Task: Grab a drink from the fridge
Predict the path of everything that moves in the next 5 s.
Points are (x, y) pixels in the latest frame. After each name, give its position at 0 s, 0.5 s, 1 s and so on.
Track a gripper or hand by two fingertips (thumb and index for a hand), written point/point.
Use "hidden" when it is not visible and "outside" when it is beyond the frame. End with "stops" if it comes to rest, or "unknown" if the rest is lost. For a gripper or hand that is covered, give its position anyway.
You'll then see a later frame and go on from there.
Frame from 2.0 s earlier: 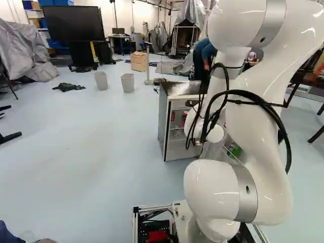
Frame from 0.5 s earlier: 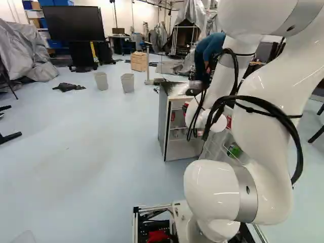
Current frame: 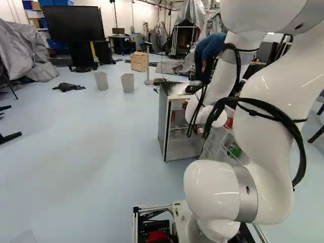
red soda can: (186, 106) (186, 101) (186, 96) (185, 92) (185, 90) stops
human hand on the left: (205, 69)/(203, 72) (204, 70)/(202, 73) (199, 60)/(197, 63) (192, 57)/(191, 60) (192, 51)/(191, 54) outside outside outside (306, 91)/(301, 95) outside outside
robot's right gripper: (183, 105)/(190, 105) (184, 100)/(191, 100) (183, 93)/(190, 93) (183, 89)/(189, 89) (182, 87)/(188, 87) (181, 85)/(188, 85) (181, 86)/(187, 86) (180, 87)/(188, 86) (177, 88)/(194, 87) (182, 85)/(200, 86) (196, 82)/(216, 85)

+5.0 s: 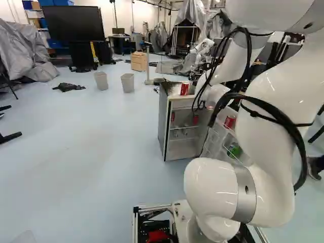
robot's right gripper: (196, 82)/(216, 85) (212, 84)/(232, 91) (221, 91)/(241, 101) (225, 98)/(245, 110) (230, 102)/(250, 114) (237, 102)/(258, 114) (244, 102)/(264, 114) (248, 104)/(268, 117) (251, 106)/(271, 119) (252, 108)/(271, 121) (252, 110)/(272, 123)

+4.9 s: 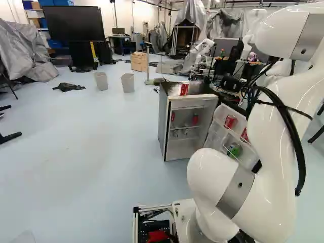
black mini fridge door: (233, 141) (232, 141) (232, 141) (230, 141) (226, 143) (220, 144) (214, 144) (208, 144) (202, 144) (197, 142) (195, 141)
robot's right gripper: (252, 109)/(272, 122) (252, 112)/(273, 126) (250, 113)/(270, 127) (245, 113)/(266, 127) (241, 113)/(261, 127) (237, 114)/(257, 128) (232, 114)/(253, 128) (226, 114)/(247, 127) (219, 113)/(239, 125) (211, 112)/(231, 123) (203, 110)/(223, 121)

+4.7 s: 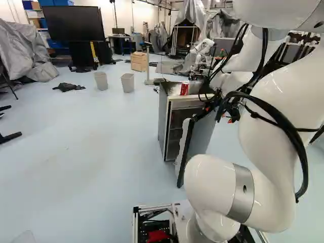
black mini fridge door: (195, 142) (194, 140) (192, 139) (192, 138) (192, 138) (192, 138) (192, 138) (191, 138) (191, 136) (190, 134) (190, 131)
robot's right gripper: (208, 111)/(227, 122) (202, 110)/(222, 120) (204, 112)/(225, 122) (203, 117)/(225, 122) (201, 120)/(222, 120) (196, 121)/(215, 118) (194, 121)/(213, 116) (191, 119)/(209, 114) (188, 117)/(205, 112) (184, 115)/(200, 110) (181, 114)/(197, 108)

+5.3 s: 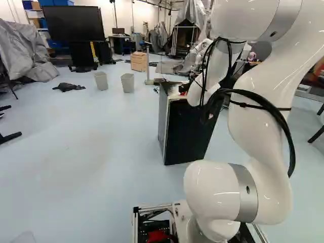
robot's right gripper: (180, 113)/(196, 108) (180, 113)/(196, 108) (180, 113)/(196, 107) (180, 112)/(195, 107) (180, 112)/(195, 106) (180, 112)/(195, 106) (180, 113)/(196, 107) (181, 116)/(198, 110) (176, 107)/(193, 103) (176, 95)/(194, 93) (177, 87)/(195, 88)

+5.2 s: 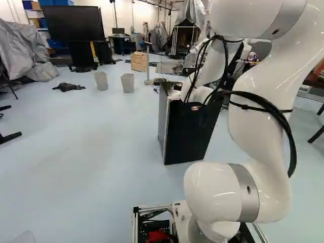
red soda can: hidden hidden hidden hidden hidden hidden hidden hidden hidden (178, 92) (177, 101)
robot's right gripper: (176, 86)/(194, 86) (174, 87)/(191, 87) (175, 87)/(191, 87) (180, 84)/(186, 84) (180, 80)/(187, 80) (181, 75)/(187, 75) (180, 75)/(187, 75) (179, 77)/(186, 78) (177, 82)/(184, 82) (175, 91)/(182, 91) (174, 100)/(182, 100)

